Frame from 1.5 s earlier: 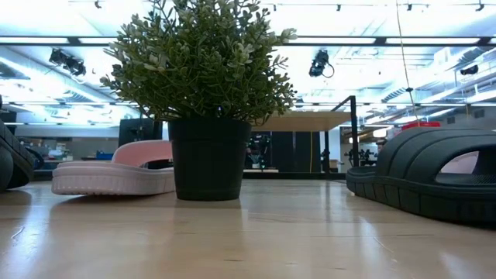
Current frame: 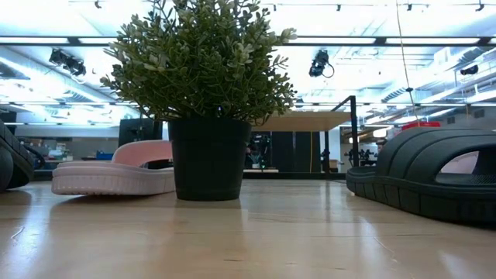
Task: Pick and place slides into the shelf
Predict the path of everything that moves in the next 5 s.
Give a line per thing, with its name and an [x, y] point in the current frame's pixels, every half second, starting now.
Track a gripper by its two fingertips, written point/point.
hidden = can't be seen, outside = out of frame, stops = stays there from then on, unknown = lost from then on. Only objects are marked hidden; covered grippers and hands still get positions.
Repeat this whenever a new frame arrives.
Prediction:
right gripper: outside outside [494, 16]/[476, 53] [491, 13]/[476, 50] [487, 11]/[476, 46] [467, 37]/[474, 34] [457, 101]/[467, 100] [443, 152]/[453, 150] [432, 164]/[443, 162] [457, 129]/[466, 127] [494, 76]/[494, 74]

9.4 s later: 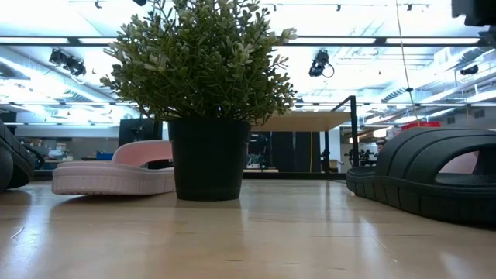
pink slide sandal: [463, 168] [463, 168] [463, 168] [465, 165] [459, 105] [387, 6] hidden hidden hidden hidden [277, 1]

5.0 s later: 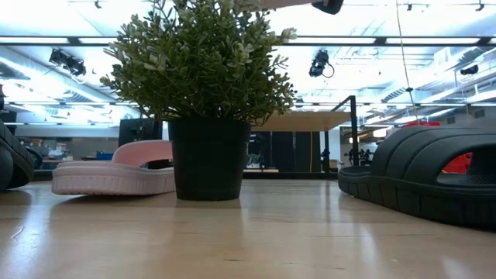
pink slide sandal: [277, 1] hidden hidden hidden hidden hidden [316, 2] [309, 31] [309, 68] [310, 83] [307, 80]
left gripper: outside outside outside outside outside outside [304, 0]/[301, 5] [305, 22]/[303, 33] [312, 54]/[310, 70] [311, 69]/[308, 85] [308, 67]/[305, 83]

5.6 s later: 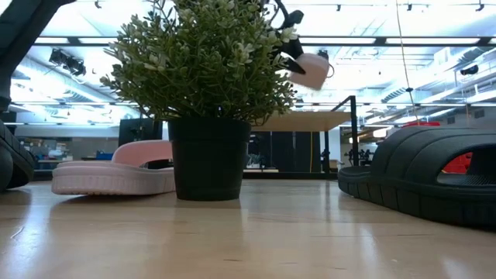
pink slide sandal: [307, 71] [315, 86] [316, 90] [316, 95] [317, 95] [316, 96] [317, 97] [317, 97] [317, 98] [318, 103] [318, 104]
left gripper: [308, 59]/[305, 74] [316, 72]/[313, 88] [317, 75]/[315, 91] [320, 82]/[316, 99] [322, 81]/[319, 98] [322, 81]/[317, 99] [324, 82]/[319, 100] [325, 83]/[319, 101] [331, 80]/[323, 101] [341, 68]/[331, 90] [314, 65]/[299, 88]

